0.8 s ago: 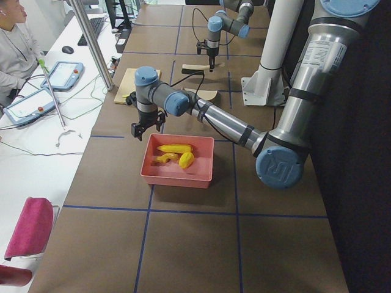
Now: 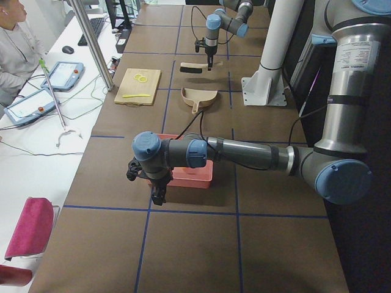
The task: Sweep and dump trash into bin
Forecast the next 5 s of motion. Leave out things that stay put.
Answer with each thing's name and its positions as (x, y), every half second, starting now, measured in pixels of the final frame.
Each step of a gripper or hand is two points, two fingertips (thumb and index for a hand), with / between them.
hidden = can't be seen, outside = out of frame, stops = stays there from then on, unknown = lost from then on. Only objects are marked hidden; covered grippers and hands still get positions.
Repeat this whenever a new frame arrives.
wooden hand brush with black bristles: (195, 67) (191, 52) (190, 40) (195, 35) (200, 30) stops
robot's left gripper: (164, 201)/(171, 181) (166, 203)/(171, 182) (166, 202)/(171, 181) (164, 198)/(170, 177) (166, 197)/(171, 176) (169, 196)/(175, 175) (171, 197)/(176, 175) (171, 197)/(177, 176) (175, 201)/(180, 179) (179, 205)/(183, 184) (178, 206)/(182, 185)
robot's right gripper: (209, 71)/(209, 69) (202, 59)/(202, 57) (203, 40)/(203, 37) (210, 32)/(210, 30) (212, 32)/(211, 30) (213, 32)/(213, 30) (211, 30)/(211, 27) (208, 23)/(208, 18) (204, 10)/(204, 5) outside outside

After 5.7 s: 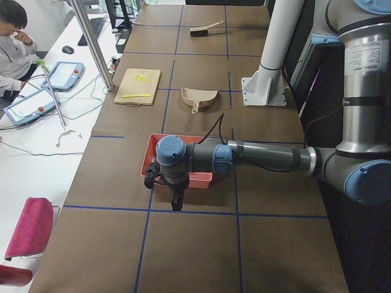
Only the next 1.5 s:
seated person's hand: (15, 37)/(15, 32) (18, 45)/(18, 41) (22, 53)/(21, 50) (25, 59)/(23, 56)

